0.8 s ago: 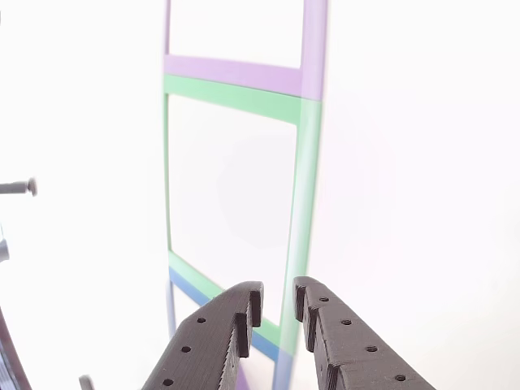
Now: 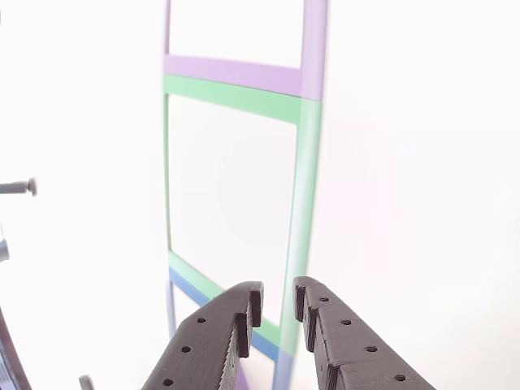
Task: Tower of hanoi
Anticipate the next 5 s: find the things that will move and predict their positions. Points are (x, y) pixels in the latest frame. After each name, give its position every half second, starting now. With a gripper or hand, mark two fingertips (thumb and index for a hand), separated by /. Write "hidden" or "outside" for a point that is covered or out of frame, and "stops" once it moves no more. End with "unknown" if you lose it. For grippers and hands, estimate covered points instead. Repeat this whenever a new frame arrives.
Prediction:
purple block: (221, 387) (221, 387) (160, 224) (98, 62) (211, 3) stops
orange block: hidden hidden hidden (52, 61) (167, 0) stops
green block: hidden hidden hidden (8, 60) (115, 0) (119, 1) stops
human hand: outside (4, 321)/(39, 297) (38, 165)/(77, 173) (71, 10)/(115, 50) (169, 8)/(236, 0) (68, 11)/(145, 0) (49, 3)/(100, 0) (44, 7)/(93, 1) (39, 11)/(86, 2) outside outside

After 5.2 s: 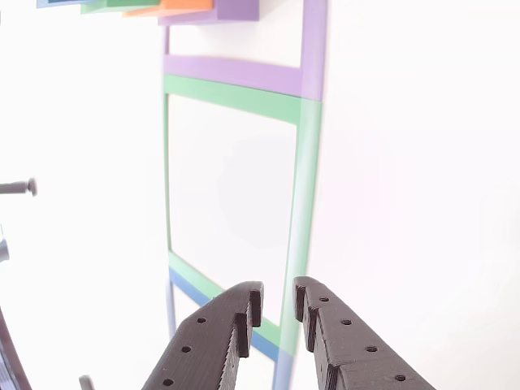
purple block: (210, 6) (210, 6) (210, 6) (210, 6) (210, 6) (210, 6) hidden (299, 36) (366, 138) (286, 201) (228, 190)
orange block: (168, 3) (168, 3) (168, 3) (168, 3) (168, 3) (168, 3) hidden (278, 25) (361, 127) (285, 192) (227, 178)
green block: (120, 2) (120, 2) (120, 2) (120, 2) (120, 2) (120, 2) hidden (249, 20) (352, 118) (282, 182) (221, 165)
blue block: (67, 0) (67, 0) (67, 0) (67, 0) (67, 0) (67, 0) hidden hidden (345, 106) (281, 169) (220, 149)
black robot gripper: (258, 286)/(298, 281) (258, 286)/(298, 281) (258, 286)/(298, 281) (258, 286)/(298, 281) (258, 286)/(298, 281) (258, 286)/(298, 281) (258, 286)/(298, 281) (258, 286)/(298, 281) (258, 286)/(298, 281) (245, 285)/(298, 281) (171, 284)/(298, 281)

